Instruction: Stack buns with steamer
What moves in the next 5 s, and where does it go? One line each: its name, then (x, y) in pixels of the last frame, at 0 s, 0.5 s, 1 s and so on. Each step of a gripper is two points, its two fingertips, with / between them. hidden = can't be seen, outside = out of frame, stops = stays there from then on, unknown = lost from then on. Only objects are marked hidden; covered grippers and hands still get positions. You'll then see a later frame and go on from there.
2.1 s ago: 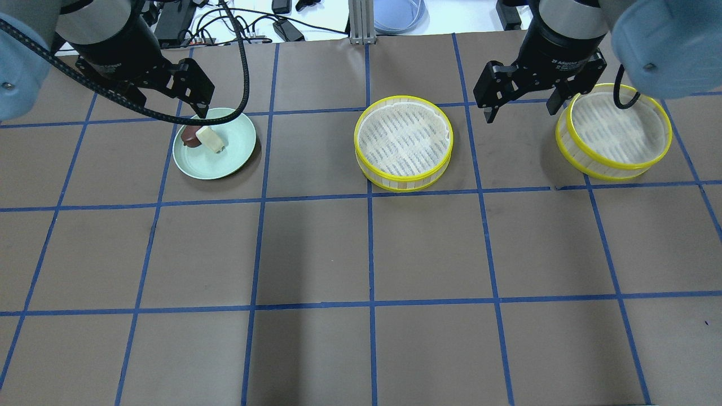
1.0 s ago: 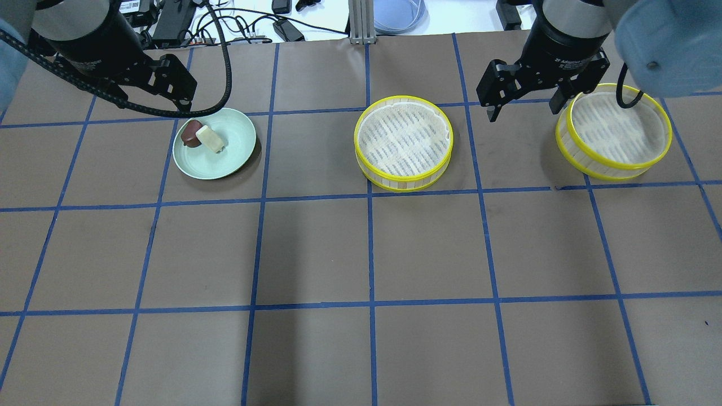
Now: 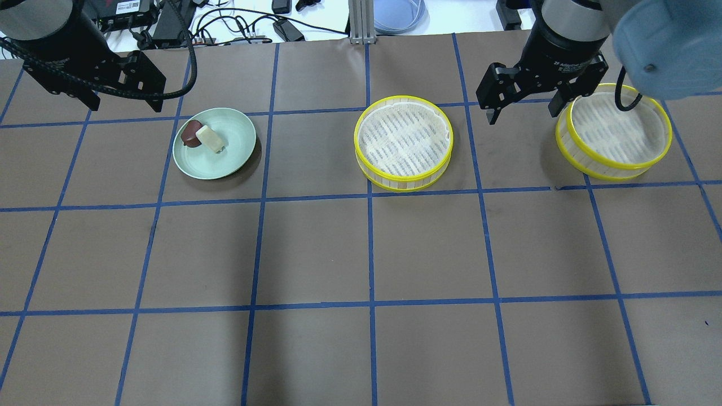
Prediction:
white bun: (210, 139) (210, 139) (210, 139) (210, 139) (209, 139) (210, 124) (262, 91) (327, 94) (375, 125) (373, 137) (371, 147)
robot's left gripper: (102, 107)/(160, 108) (113, 102)/(168, 100) (154, 101)/(197, 88) (173, 126)/(208, 109) (190, 146)/(217, 130) (205, 127)/(210, 123) (254, 84)/(257, 80) (332, 84)/(334, 80) (370, 126)/(372, 122) (371, 142)/(378, 127) (365, 142)/(380, 109)

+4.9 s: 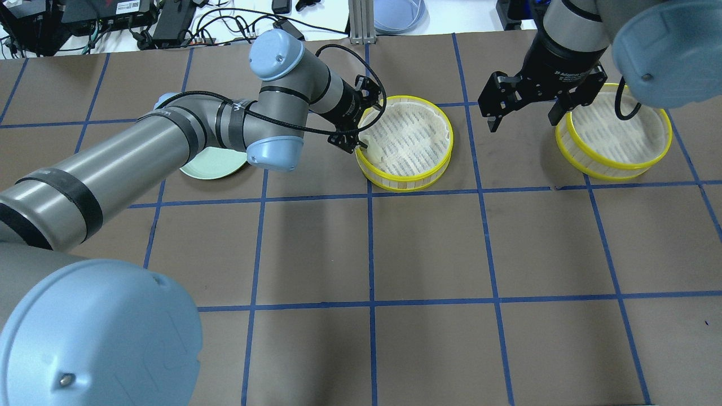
brown bun: hidden (194, 134) (194, 134) (194, 134) (194, 134) (194, 136) (193, 137) (187, 134) (175, 128) (161, 114) (154, 101)
yellow-rimmed steamer basket: (614, 132) (614, 132) (614, 132) (614, 132) (614, 132) (614, 132) (614, 132) (615, 133) (618, 134) (609, 117) (559, 105)
robot's left gripper: (365, 144)/(380, 112) (329, 118)/(349, 81) (228, 98)/(258, 70) (184, 105)/(222, 95) (179, 109)/(215, 115) (179, 130)/(211, 139) (187, 136)/(206, 141) (190, 132)/(197, 134) (175, 127)/(181, 129) (162, 109)/(166, 110) (153, 93)/(158, 93)
robot's right gripper: (493, 127)/(549, 122) (513, 117)/(568, 109) (579, 99)/(629, 94) (631, 92)/(675, 89) (653, 100)/(692, 94) (648, 114)/(682, 109) (650, 124)/(670, 121) (655, 125)/(663, 124) (659, 123)/(663, 122) (664, 110)/(667, 109) (613, 93)/(617, 93)

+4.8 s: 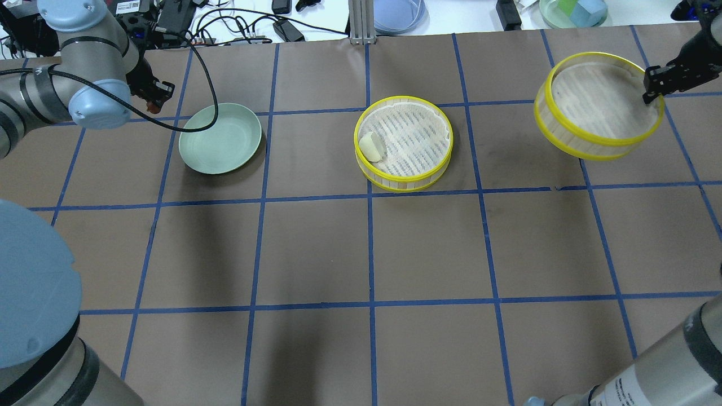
brown bun: (153, 105) (156, 97) (158, 89) (161, 93) (163, 94) (167, 95) (173, 94) (180, 94) stops
yellow-rimmed steamer basket: (599, 106) (512, 104) (426, 102) (404, 110) (402, 119) (403, 124) stops
robot's left gripper: (156, 101)/(160, 102) (155, 86)/(160, 86) (157, 85)/(162, 84) (160, 89)/(165, 88) (161, 91)/(166, 90) (165, 89)/(170, 89) (177, 87)/(182, 86) stops
robot's right gripper: (644, 98)/(648, 98) (565, 91)/(569, 91) (479, 101)/(483, 102) (453, 112)/(457, 113) (453, 124)/(456, 124) stops

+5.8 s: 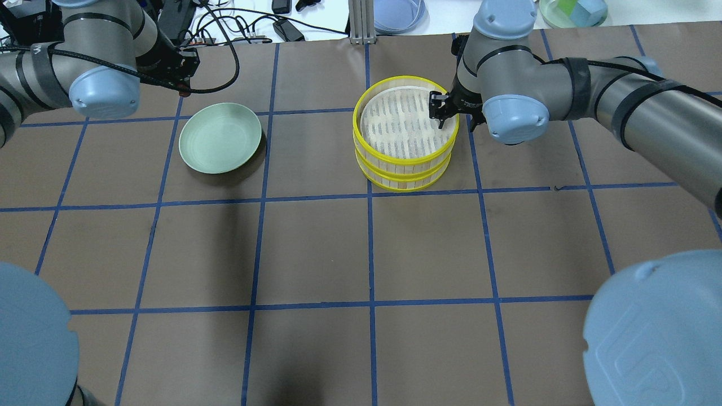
brown bun: (184, 90) (189, 84) (231, 74) (291, 63) (348, 77) (379, 109) (379, 124) (377, 122) stops
robot's left gripper: (182, 85)/(187, 84) (186, 80)/(191, 78) (225, 69)/(229, 66) (288, 60)/(291, 56) (344, 75)/(347, 71) (376, 109)/(378, 105) (375, 123)/(382, 112) (368, 125)/(391, 89) (371, 128)/(392, 90) (348, 103)/(376, 67) (269, 76)/(311, 53)
robot's right gripper: (443, 124)/(470, 127) (443, 109)/(487, 114) (470, 103)/(526, 105) (493, 100)/(560, 101) (495, 104)/(563, 104) (492, 105)/(558, 104) (489, 101)/(553, 98) (489, 101)/(552, 98) (489, 101)/(553, 98) (490, 100)/(554, 97) (486, 95)/(548, 92)

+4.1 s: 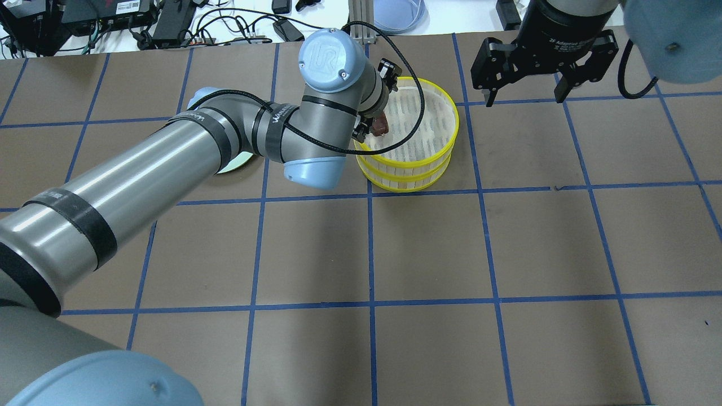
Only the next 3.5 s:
robot's left gripper: (371, 127)/(392, 89) (337, 98)/(368, 64) (257, 76)/(301, 54) (162, 90)/(215, 82) (128, 117)/(188, 113) (128, 128)/(187, 123) stops

